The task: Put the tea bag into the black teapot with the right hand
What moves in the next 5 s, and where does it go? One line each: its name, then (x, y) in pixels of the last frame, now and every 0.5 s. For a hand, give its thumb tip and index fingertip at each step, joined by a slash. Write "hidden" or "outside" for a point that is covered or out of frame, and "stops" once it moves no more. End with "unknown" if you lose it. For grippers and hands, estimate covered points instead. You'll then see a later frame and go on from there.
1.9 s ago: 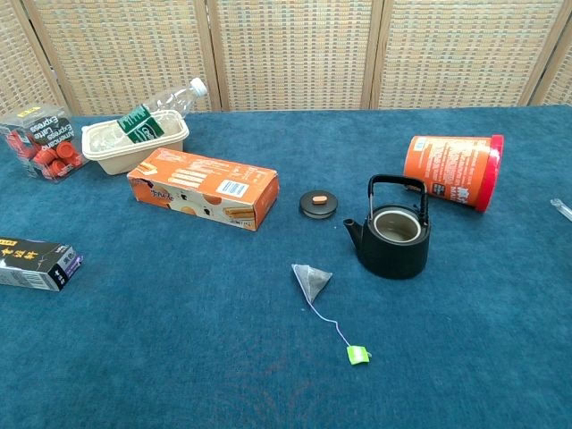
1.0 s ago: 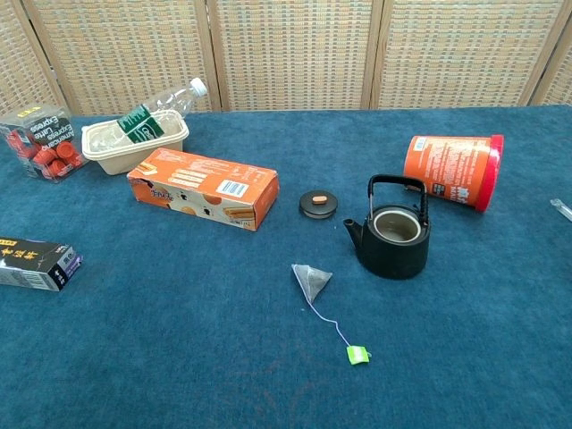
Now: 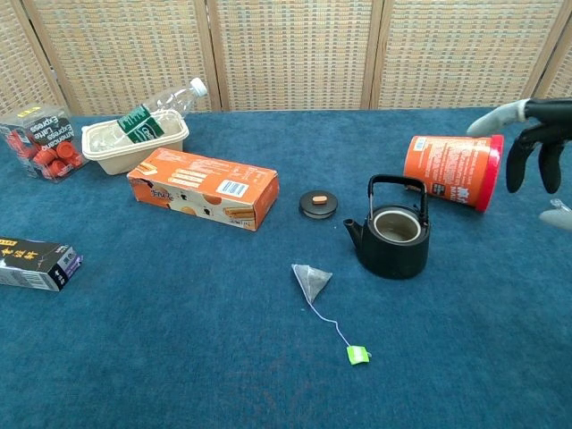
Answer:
right robot hand: (542, 216)/(469, 132) (460, 269)/(391, 198) (433, 299)/(379, 249) (404, 340)/(353, 298) (382, 361)/(333, 323) (365, 369)/(328, 334) (362, 365)/(333, 339) (363, 373)/(334, 347) (364, 368)/(338, 346) (364, 369)/(341, 348) (359, 362)/(342, 349)

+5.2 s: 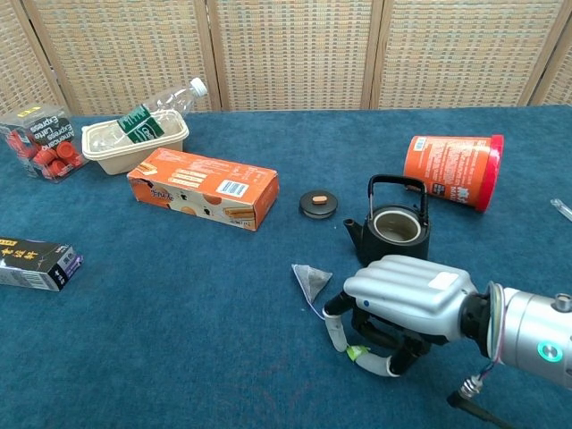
pyramid tea bag with green tag: (312, 282) (312, 282) (312, 282) (312, 282) (312, 282) (312, 282) (313, 281) (356, 275) (431, 257) (383, 233) (413, 220)
right robot hand: (357, 357)/(341, 349) (356, 351)/(342, 349) (356, 345)/(345, 348) (359, 342)/(350, 348) (361, 332)/(355, 343) (363, 322)/(361, 335) (383, 248)/(378, 263) (403, 179)/(395, 193) (419, 125)/(408, 139) (426, 97)/(415, 112) (431, 81)/(421, 96)

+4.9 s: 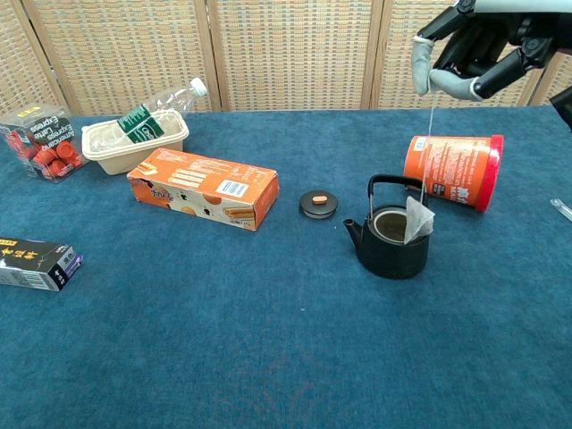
pyramid tea bag with green tag: (417, 219) (396, 223) (398, 227) (398, 228) (396, 228) (396, 228) (395, 229) (395, 229) (398, 229) (402, 229) (402, 233)
right robot hand: (432, 78)/(422, 93) (427, 96)/(418, 109) (414, 144)/(406, 158) (397, 204)/(391, 218) (386, 232)/(377, 241) (373, 231)/(363, 237) (376, 250)/(359, 229) (379, 240)/(366, 226) (394, 238)/(384, 228) (409, 241)/(401, 229) (404, 254)/(398, 236)

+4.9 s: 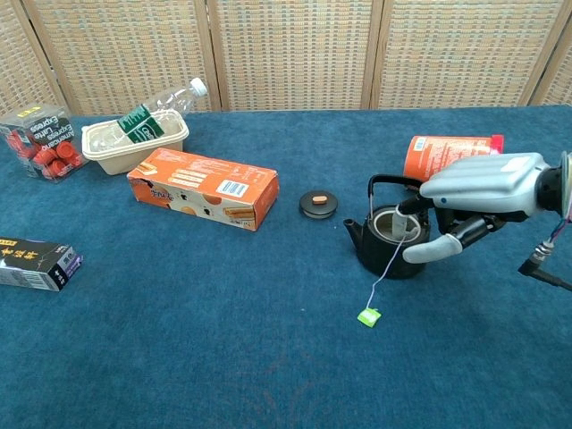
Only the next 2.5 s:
right robot hand: (405, 256)/(399, 238) (400, 248)/(394, 230) (410, 195)/(402, 181) (463, 131)/(450, 124) (558, 101)/(539, 75) outside

